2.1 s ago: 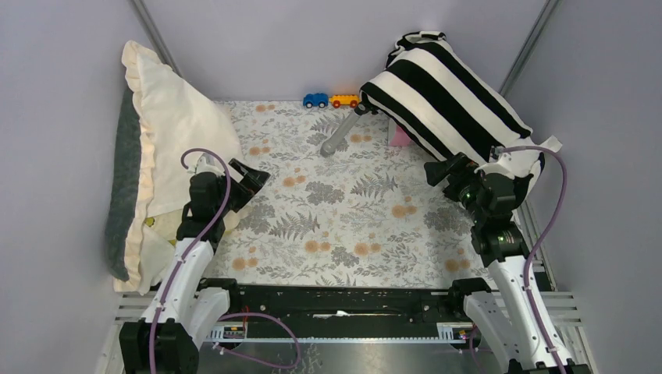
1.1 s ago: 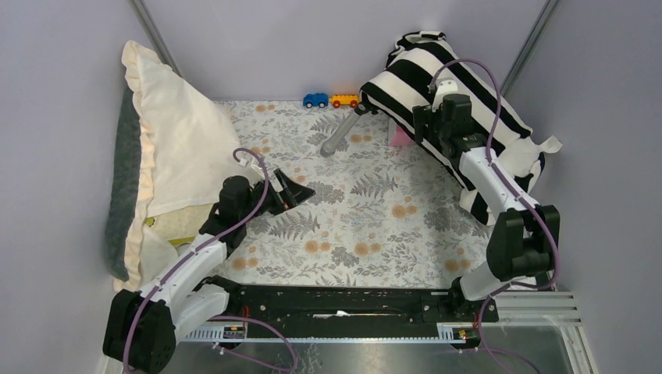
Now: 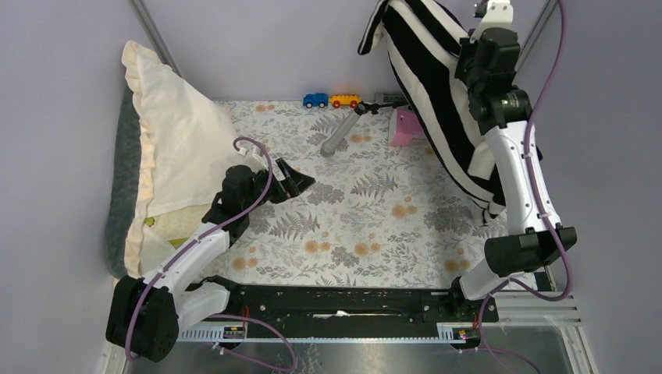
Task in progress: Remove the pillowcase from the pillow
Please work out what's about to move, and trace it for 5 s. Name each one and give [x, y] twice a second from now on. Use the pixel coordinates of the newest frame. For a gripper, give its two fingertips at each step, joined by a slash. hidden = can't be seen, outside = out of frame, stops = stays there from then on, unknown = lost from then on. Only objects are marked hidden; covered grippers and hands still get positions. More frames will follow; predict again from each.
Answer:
black and white striped pillowcase: [445, 93] [414, 108] [385, 183] [354, 196] [330, 242] [337, 219] [370, 148] [368, 150] [366, 149] [349, 156] [330, 163]
white pillow: [450, 101] [416, 116] [391, 190] [363, 203] [337, 244] [343, 219] [372, 152] [371, 153] [370, 153] [353, 159] [334, 165]
orange toy car: [344, 100] [344, 100] hidden [344, 100] [344, 100] [344, 100] hidden hidden hidden hidden [362, 100]
grey microphone on black tripod: [374, 114] [374, 114] hidden [374, 114] [374, 114] [381, 111] [437, 87] stops
pink wedge-shaped object: [416, 128] hidden [416, 128] [416, 128] [416, 128] [418, 127] [439, 114] stops
robot's left gripper: [296, 186]/[314, 179] [290, 182]/[309, 177] [271, 186]/[290, 177] [265, 192]/[284, 180] [226, 190]/[247, 171] [232, 193]/[253, 175] [251, 196]/[273, 180] [288, 202]/[309, 191] [337, 182]/[354, 176] [357, 199]/[358, 199] [348, 215]/[370, 221]
robot's right gripper: [467, 53]/[467, 53] [430, 46]/[430, 46] [384, 102]/[384, 102] [344, 156]/[344, 156] [304, 251]/[317, 231] [313, 215]/[335, 197] [356, 151]/[378, 135] [366, 155]/[396, 145] [397, 192]/[427, 195] [394, 191]/[423, 196] [393, 183]/[423, 186]

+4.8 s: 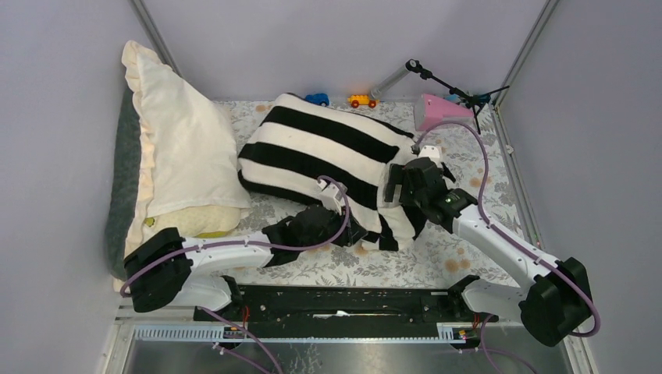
robot's left gripper: [361, 230]/[367, 232] [352, 176]/[384, 183] [363, 172]/[394, 180] [365, 172]/[366, 172] [343, 173]/[347, 172] [326, 164]/[351, 167] [340, 163]/[367, 161] [371, 173]/[402, 172] [375, 177]/[406, 173] [369, 178]/[396, 173] [371, 180]/[398, 191]
robot's right gripper: [387, 190]/[417, 192] [401, 180]/[432, 184] [408, 193]/[419, 196] [418, 201]/[419, 201] [402, 211]/[403, 212] stops

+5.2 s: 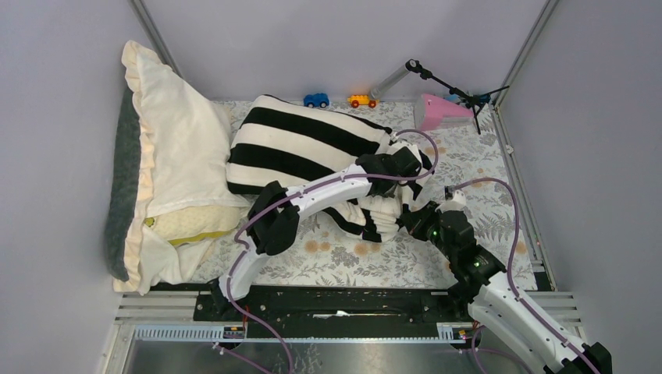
black and white striped pillowcase: [319, 163] [321, 161] [321, 163] [311, 168] [304, 172] [299, 171] [296, 169] [298, 174] [298, 174] [299, 174] [306, 176]
white pillow: [333, 166] [335, 166] [335, 167] [331, 177] [326, 183] [332, 184] [335, 187] [340, 198] [340, 199] [343, 200] [360, 198]
robot's left gripper: [379, 188]/[381, 188] [375, 171]/[376, 171] [365, 167]/[366, 168] [347, 185]/[348, 185] [347, 193]/[348, 193] [328, 180]/[329, 181] [331, 178]/[334, 179] [308, 168]/[338, 174] [322, 178]/[348, 186] [318, 185]/[327, 186] [299, 177]/[303, 175]
robot's right gripper: [402, 216]/[403, 216] [395, 225]/[395, 225] [390, 220]/[390, 220] [385, 208]/[400, 207] [379, 194]/[403, 195] [404, 202]/[415, 206] [387, 199]/[410, 206] [407, 172]/[434, 178] [357, 206]/[384, 199] [381, 211]/[382, 211] [422, 195]/[422, 195]

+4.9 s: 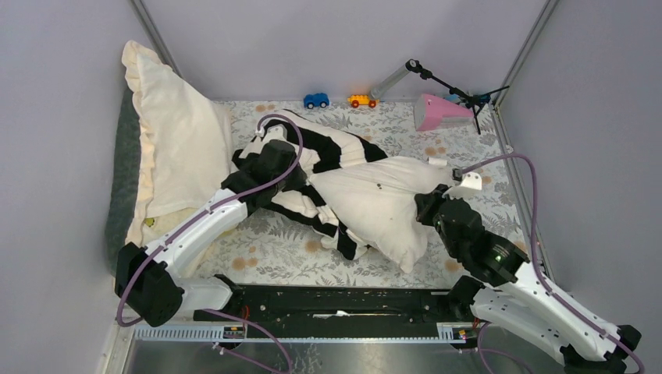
black and white striped pillowcase: [305, 176] [308, 176] [302, 169] [302, 169] [310, 163] [313, 156] [317, 153] [325, 151] [319, 142] [281, 157] [295, 155]
white pillow: [360, 198] [360, 198] [356, 194] [356, 194] [358, 193] [360, 208] [361, 214] [367, 211] [358, 201] [341, 193] [357, 194]
robot's left gripper: [298, 176]/[303, 175] [314, 190]/[334, 189] [321, 241]/[345, 243] [328, 232]/[332, 231] [290, 205]/[291, 205] [295, 197]/[296, 196] [301, 194]/[302, 194] [312, 191]/[313, 191] [298, 173]/[299, 173] [292, 140]/[294, 139] [293, 157]/[321, 157]
robot's right gripper: [419, 195]/[419, 195] [407, 195]/[407, 195] [399, 185]/[399, 185] [400, 184]/[400, 184] [425, 176]/[425, 176] [384, 189]/[407, 183] [339, 232]/[363, 209] [350, 249]/[371, 223] [370, 210]/[370, 210] [372, 183]/[372, 183] [389, 181]/[389, 181]

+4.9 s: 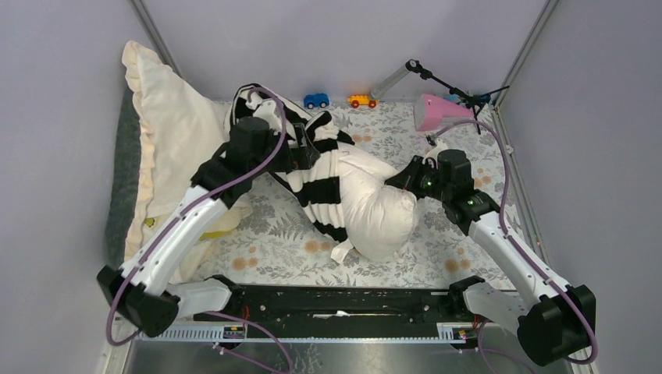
black and white striped pillowcase: [295, 157] [300, 140] [315, 128] [320, 123] [323, 122] [326, 122] [333, 122] [336, 124] [303, 160] [295, 170] [297, 169]
white pillow: [356, 194] [364, 191] [366, 192] [363, 195] [361, 196] [363, 198] [366, 198] [367, 203] [360, 224] [360, 232] [362, 236]
robot's left gripper: [290, 155]/[319, 154] [321, 198]/[347, 202] [331, 202]/[335, 202] [283, 194]/[285, 193] [296, 191]/[298, 190] [299, 192]/[303, 192] [306, 194]/[330, 194] [308, 182]/[309, 182] [273, 182]/[274, 182] [302, 182]/[303, 181] [299, 182]/[301, 182]
robot's right gripper: [387, 183]/[387, 183] [395, 179]/[395, 179] [405, 177]/[405, 177] [412, 182]/[413, 182] [393, 169]/[416, 173] [339, 189]/[369, 176] [359, 205]/[372, 198] [378, 197]/[378, 197] [400, 185]/[402, 185] [360, 188]/[386, 179] [337, 239]/[360, 217]

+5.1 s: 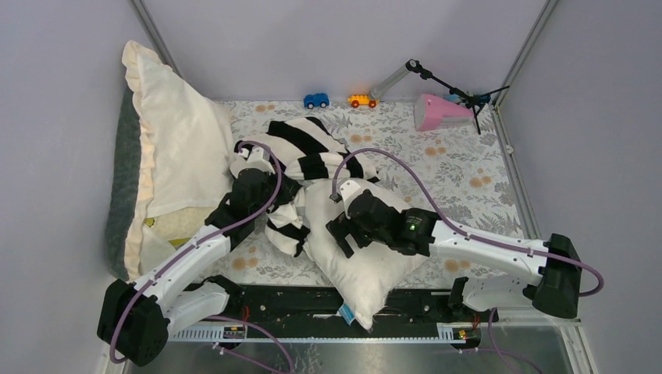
black and white striped pillowcase: [297, 169] [296, 170] [300, 174] [306, 174] [302, 174] [307, 172] [338, 166] [340, 173] [333, 169] [332, 158] [338, 150]
white pillow: [362, 237] [376, 215] [381, 207] [389, 214] [393, 215] [394, 214] [401, 210] [403, 227] [403, 227] [399, 226] [397, 220]
robot's left gripper: [299, 184]/[300, 183] [286, 186]/[287, 185] [279, 193]/[280, 193] [301, 190]/[324, 189] [319, 227]/[352, 229] [292, 230]/[319, 224] [258, 196]/[258, 196] [301, 193]/[328, 194] [330, 223]/[358, 236] [313, 205]/[332, 208] [313, 201]/[315, 201]
robot's right gripper: [338, 242]/[361, 220] [375, 205]/[375, 205] [394, 200]/[394, 200] [388, 207]/[388, 207] [387, 205]/[387, 205] [390, 203]/[390, 203] [419, 190]/[419, 190] [381, 193]/[411, 186] [372, 205]/[401, 191] [363, 230]/[388, 212] [363, 237]/[379, 223]

